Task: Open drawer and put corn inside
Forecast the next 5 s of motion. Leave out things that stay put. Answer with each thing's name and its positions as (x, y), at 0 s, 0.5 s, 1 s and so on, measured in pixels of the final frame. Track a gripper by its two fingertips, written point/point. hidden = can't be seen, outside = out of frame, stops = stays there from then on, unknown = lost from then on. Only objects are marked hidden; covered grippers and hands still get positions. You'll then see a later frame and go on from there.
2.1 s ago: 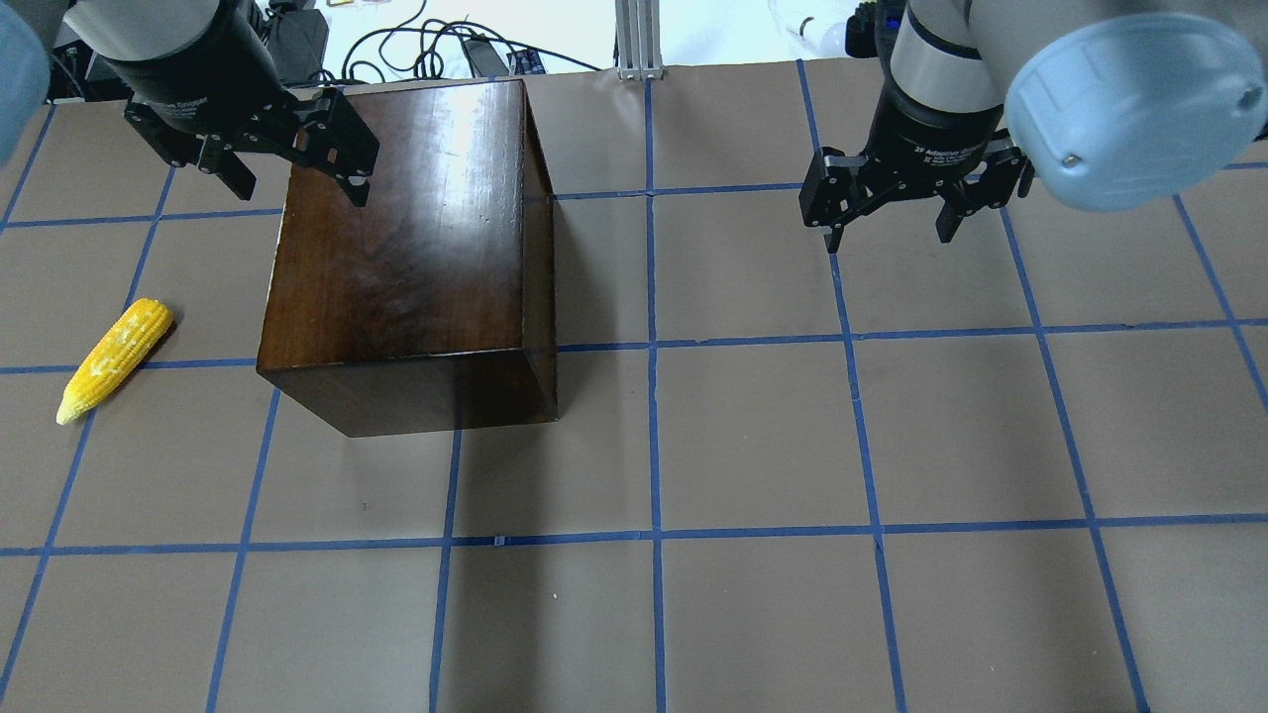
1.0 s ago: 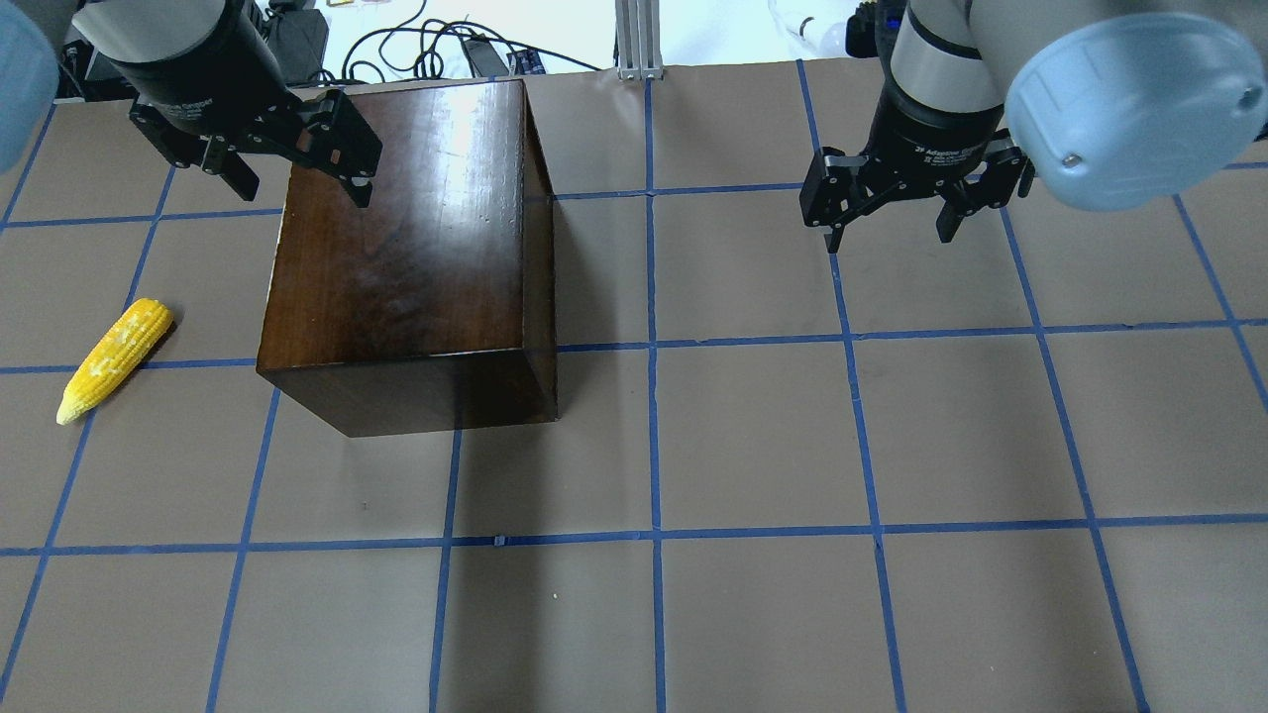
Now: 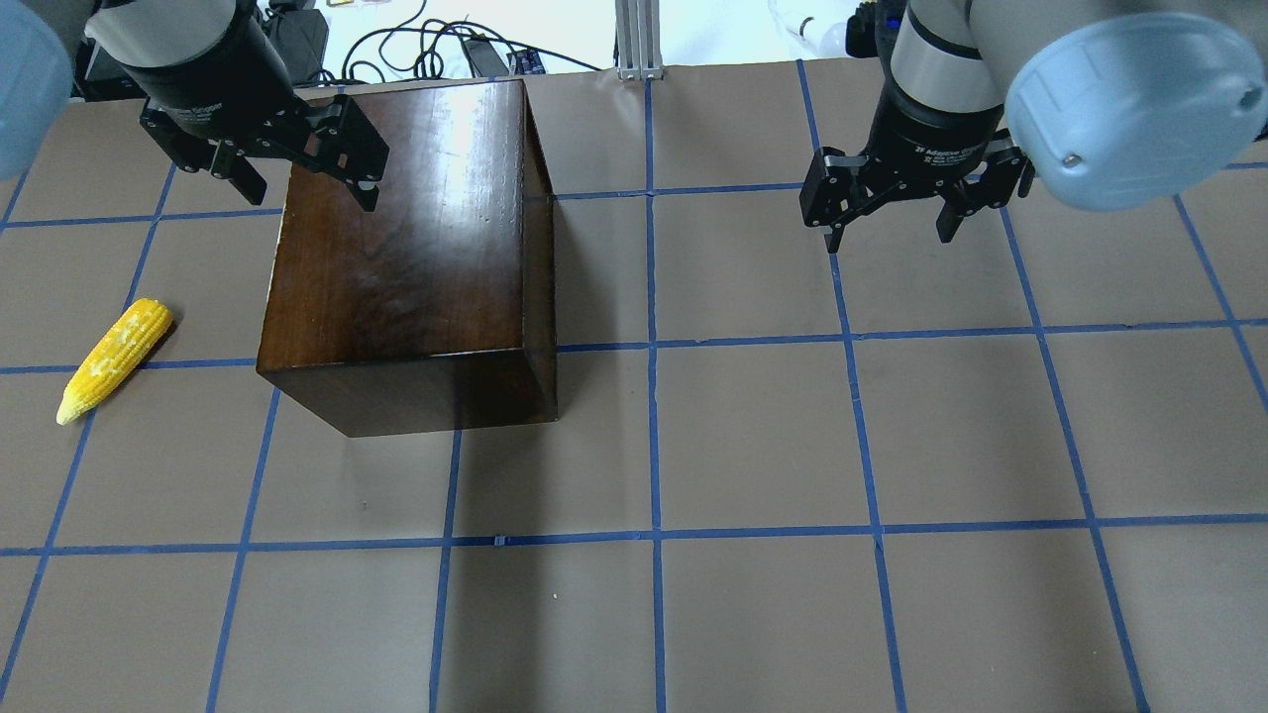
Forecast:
robot's left gripper: (267, 197)/(369, 202) (229, 180)/(328, 182) (147, 153)/(237, 151) (133, 173)/(211, 173) (152, 198)/(222, 195) (173, 223)/(236, 214) (198, 240)/(256, 230) (213, 252)/(270, 242) (226, 263)/(282, 248) (233, 271)/(288, 254) (237, 275)/(292, 258)

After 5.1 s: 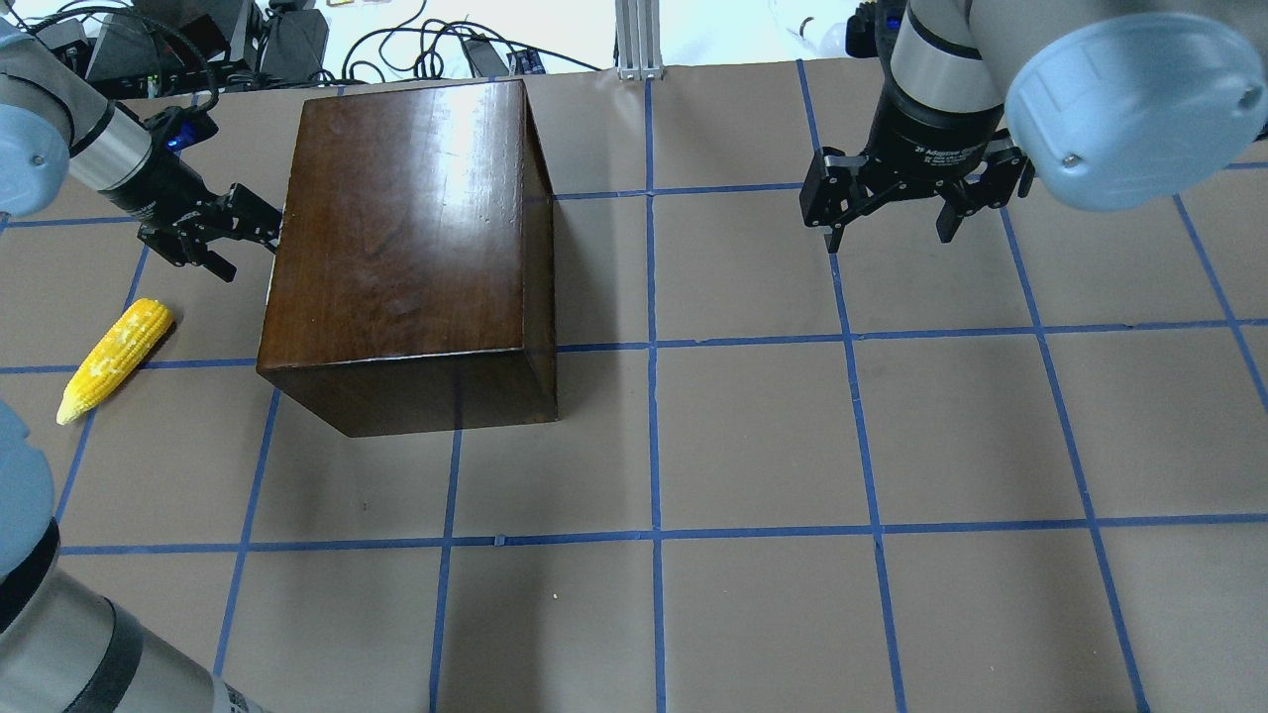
wooden drawer with pale interior: (398, 261) (387, 261) (369, 262) (347, 264) (326, 266) (310, 267) (297, 268) stops
robot's left gripper: (237, 275)/(292, 258) (229, 270)/(285, 252) (202, 274)/(258, 253) (180, 279)/(237, 258) (166, 279)/(223, 259) (147, 284)/(203, 265) (128, 283)/(186, 266) (113, 275)/(173, 260) (85, 260)/(148, 254) (66, 278)/(122, 285) (91, 311)/(139, 322)

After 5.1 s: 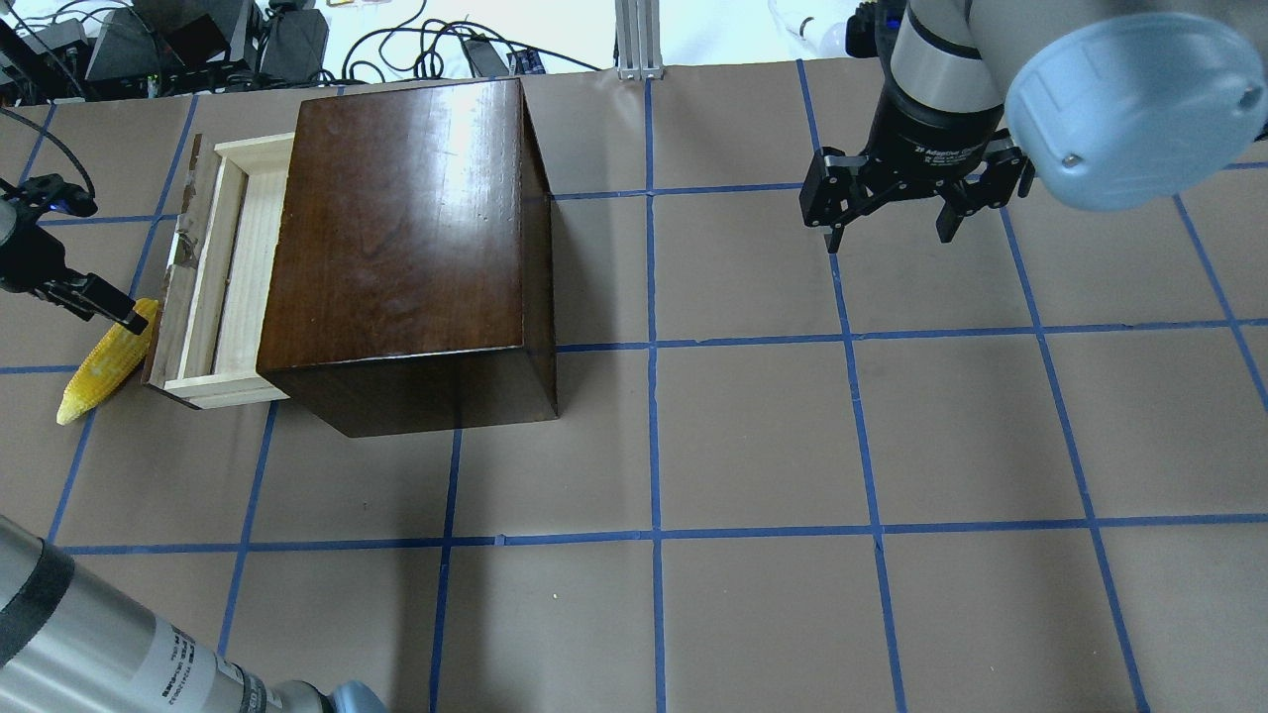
yellow corn cob: (115, 358) (115, 358) (115, 358) (113, 358) (109, 356) (83, 322) (52, 268) (97, 222) (189, 210) (222, 229) (236, 250)
robot's left gripper: (94, 315)/(142, 327) (104, 333)/(152, 347) (110, 336)/(155, 348) (125, 341)/(149, 348) (127, 340)/(141, 344) (103, 310)/(118, 315) (65, 237)/(83, 243) (118, 182)/(140, 184) (202, 187)/(223, 185) (232, 219)/(253, 215) (236, 235)/(260, 230)

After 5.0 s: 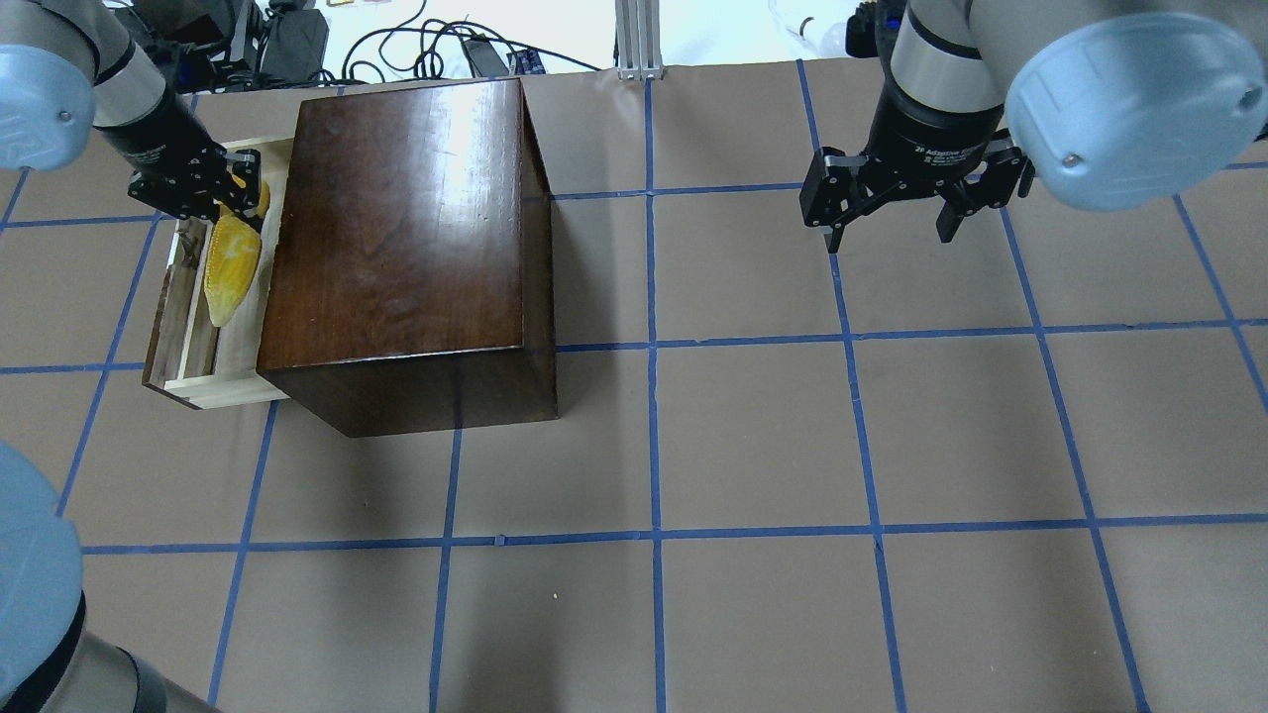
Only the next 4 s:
robot's left gripper: (236, 234)/(260, 230) (209, 238)/(261, 227) (169, 221)/(247, 205) (140, 169)/(228, 154) (235, 147)/(333, 140) (295, 202)/(402, 197) (297, 214)/(401, 207) (290, 198)/(394, 190) (288, 196)/(392, 189)

